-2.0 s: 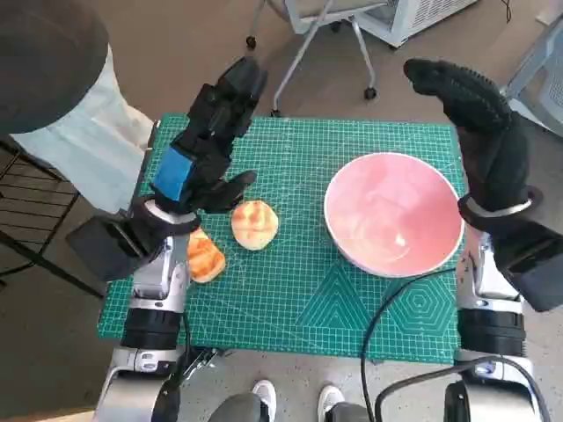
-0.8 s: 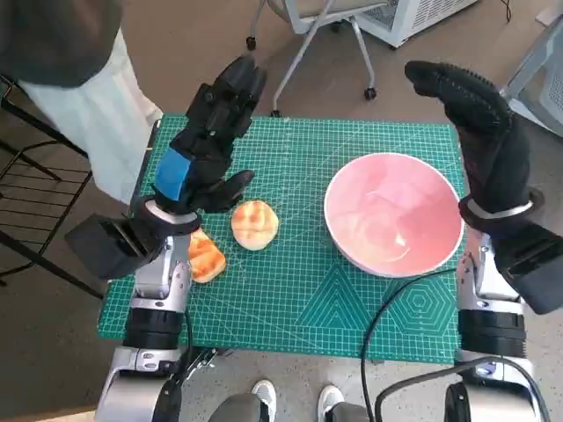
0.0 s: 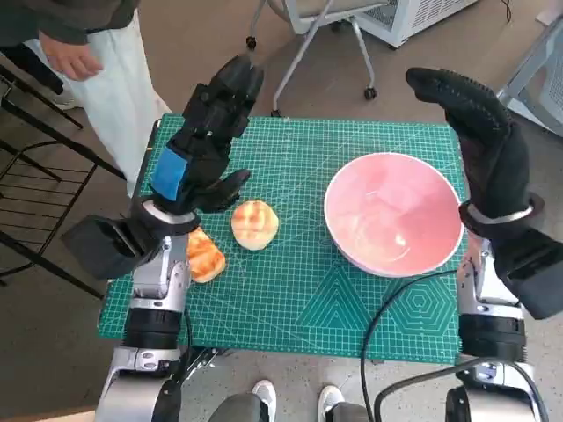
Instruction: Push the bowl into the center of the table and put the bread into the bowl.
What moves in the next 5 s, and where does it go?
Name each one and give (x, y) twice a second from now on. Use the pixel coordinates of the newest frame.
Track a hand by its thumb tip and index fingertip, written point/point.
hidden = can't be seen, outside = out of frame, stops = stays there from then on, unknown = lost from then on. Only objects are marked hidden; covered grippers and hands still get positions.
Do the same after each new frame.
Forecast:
pink bowl: (394, 215) (394, 215) (394, 215) (394, 215) (394, 215) (394, 215) (391, 213) (387, 211) (368, 205) (347, 205) (339, 205)
left robot hand: (248, 173)/(244, 57) (251, 173)/(246, 59) (247, 171)/(244, 58) (243, 171)/(240, 57) (240, 170)/(235, 55) (236, 169)/(231, 54) (227, 171)/(219, 57) (218, 174)/(208, 61) (214, 178)/(202, 63) (207, 177)/(192, 62) (205, 178)/(189, 66)
right robot hand: (515, 127)/(411, 76) (530, 126)/(428, 75) (561, 125)/(501, 80) (555, 136)/(499, 103) (547, 148)/(497, 126) (538, 159)/(494, 149) (516, 165)/(474, 157) (494, 171)/(454, 165) (474, 161)/(435, 156) (455, 149)/(415, 145) (469, 127)/(423, 118)

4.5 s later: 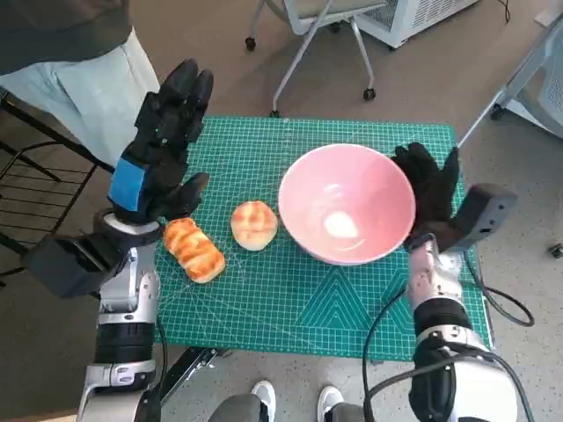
pink bowl: (347, 205) (339, 205) (332, 205) (325, 206) stops
left robot hand: (207, 177)/(192, 62) (205, 178)/(189, 66) (203, 179)/(186, 69) (204, 180)/(188, 72) (215, 184)/(207, 77) (226, 187)/(226, 82) (199, 219)/(202, 104) (150, 246)/(181, 152) (151, 256)/(194, 189) (161, 259)/(204, 202) (173, 259)/(214, 210)
right robot hand: (455, 149)/(415, 145) (469, 127)/(423, 118) (482, 104)/(432, 90) (494, 90)/(434, 71) (498, 112)/(412, 83) (501, 133)/(391, 95) (509, 132)/(397, 91) (511, 133)/(400, 92) stops

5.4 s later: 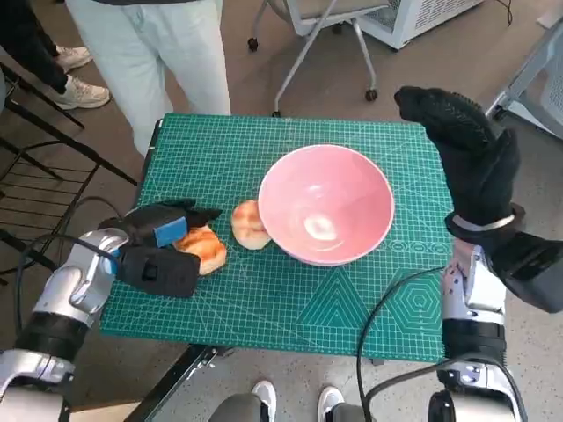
long striped bread loaf: (197, 245) (201, 242) (199, 248) (198, 210) (244, 174) (316, 169) (352, 184) (343, 194) (327, 207) (307, 215) (309, 216)
left robot hand: (180, 258)/(220, 213) (184, 254)/(223, 220) (178, 258)/(222, 230) (171, 220)/(225, 184) (213, 182)/(276, 141) (284, 174)/(350, 141) (328, 189)/(383, 164) (318, 192)/(374, 166) (309, 190)/(379, 143) (290, 203)/(350, 127) (256, 217)/(307, 132)
right robot hand: (510, 131)/(400, 93) (511, 132)/(401, 94) (511, 131)/(403, 93) (512, 130)/(404, 94) (517, 131)/(408, 93) (524, 130)/(414, 92) (535, 135)/(423, 94) (546, 139)/(432, 95) (543, 138)/(431, 95) (534, 137)/(424, 97) (530, 135)/(420, 96)

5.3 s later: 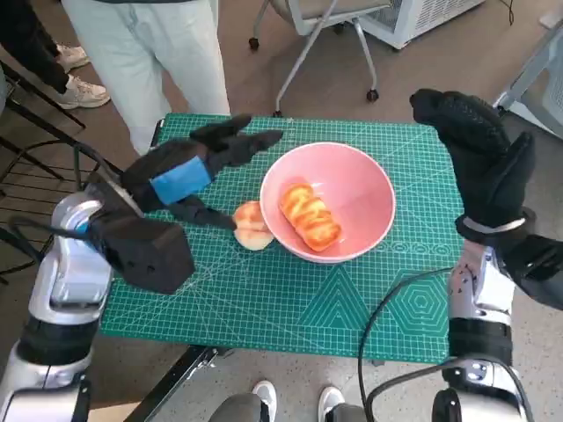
round bread bun: (254, 225) (254, 225) (254, 225) (254, 225) (254, 225) (253, 226) (252, 226) (253, 225) (254, 221) (255, 216) (240, 202)
left robot hand: (235, 225)/(281, 134) (220, 255)/(263, 158) (222, 257)/(259, 158) (231, 247)/(252, 151) (244, 241)/(253, 147) (246, 245)/(255, 161) (246, 252)/(255, 176) (246, 253)/(257, 187) (246, 243)/(261, 189) (244, 235)/(262, 191) (227, 222)/(245, 177)
right robot hand: (528, 134)/(417, 95) (530, 134)/(417, 94) (531, 134)/(418, 94) (533, 134)/(420, 93) (535, 133)/(421, 94) (537, 132)/(422, 93) (537, 132)/(423, 93) (538, 131)/(422, 92) (539, 128)/(422, 91) stops

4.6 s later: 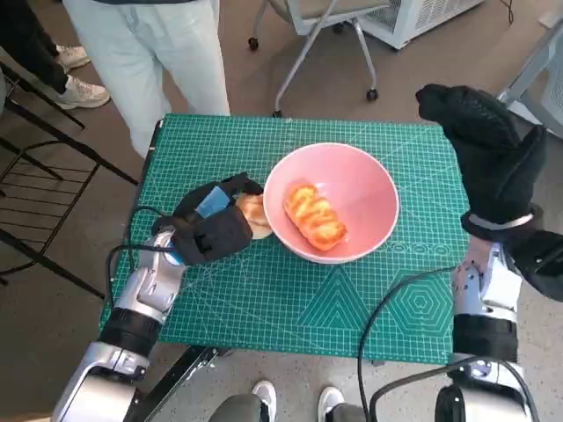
round bread bun: (256, 215) (236, 199) (234, 179) (257, 155) (297, 149) (334, 167) (342, 188) (345, 197) (347, 193) stops
left robot hand: (245, 235)/(262, 191) (223, 218)/(240, 173) (219, 200)/(237, 151) (243, 181)/(261, 120) (281, 175)/(306, 111) (317, 188)/(348, 134) (322, 204)/(354, 152) (317, 203)/(348, 136) (311, 188)/(338, 100) (278, 149)/(277, 31) (243, 132)/(228, 5)
right robot hand: (541, 127)/(423, 91) (542, 127)/(424, 90) (543, 127)/(424, 89) (543, 127)/(423, 88) (543, 127)/(423, 88) (548, 130)/(427, 90) (554, 135)/(433, 94) (557, 137)/(437, 94) (560, 136)/(439, 90) (558, 130)/(437, 85) (541, 112)/(425, 66)

